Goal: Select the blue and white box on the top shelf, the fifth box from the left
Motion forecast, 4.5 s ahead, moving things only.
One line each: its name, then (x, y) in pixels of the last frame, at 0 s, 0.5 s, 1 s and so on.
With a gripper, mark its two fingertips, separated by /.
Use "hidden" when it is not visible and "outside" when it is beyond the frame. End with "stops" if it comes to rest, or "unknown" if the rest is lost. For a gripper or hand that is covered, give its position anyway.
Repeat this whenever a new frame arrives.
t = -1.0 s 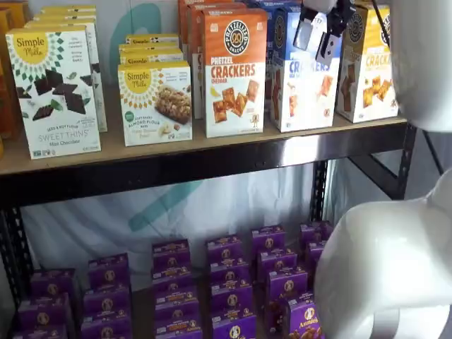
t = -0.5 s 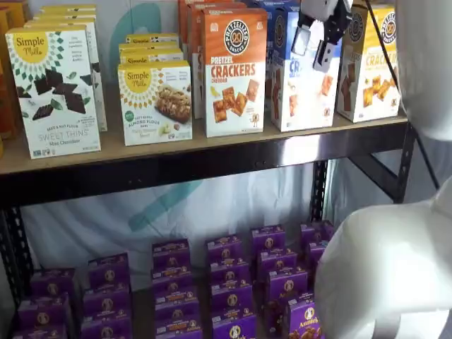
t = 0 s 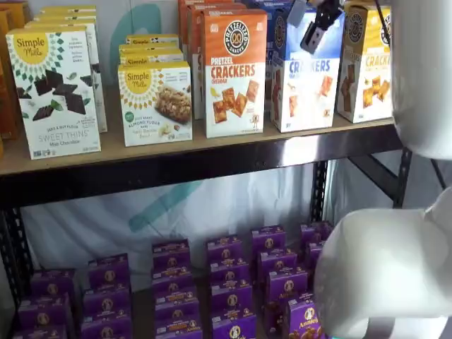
blue and white cracker box: (306, 68) (306, 68) (306, 68) (306, 68) (306, 68) (307, 68) (308, 68) (309, 69) (309, 69) (315, 70)
robot gripper: (292, 24)/(307, 51) (292, 4)/(302, 28) (295, 5)/(300, 23) (297, 10)/(300, 25) (301, 17)/(303, 30) (303, 22)/(306, 34) (303, 25)/(306, 38) (300, 30)/(303, 40) (301, 31)/(304, 40) (306, 30)/(309, 39)

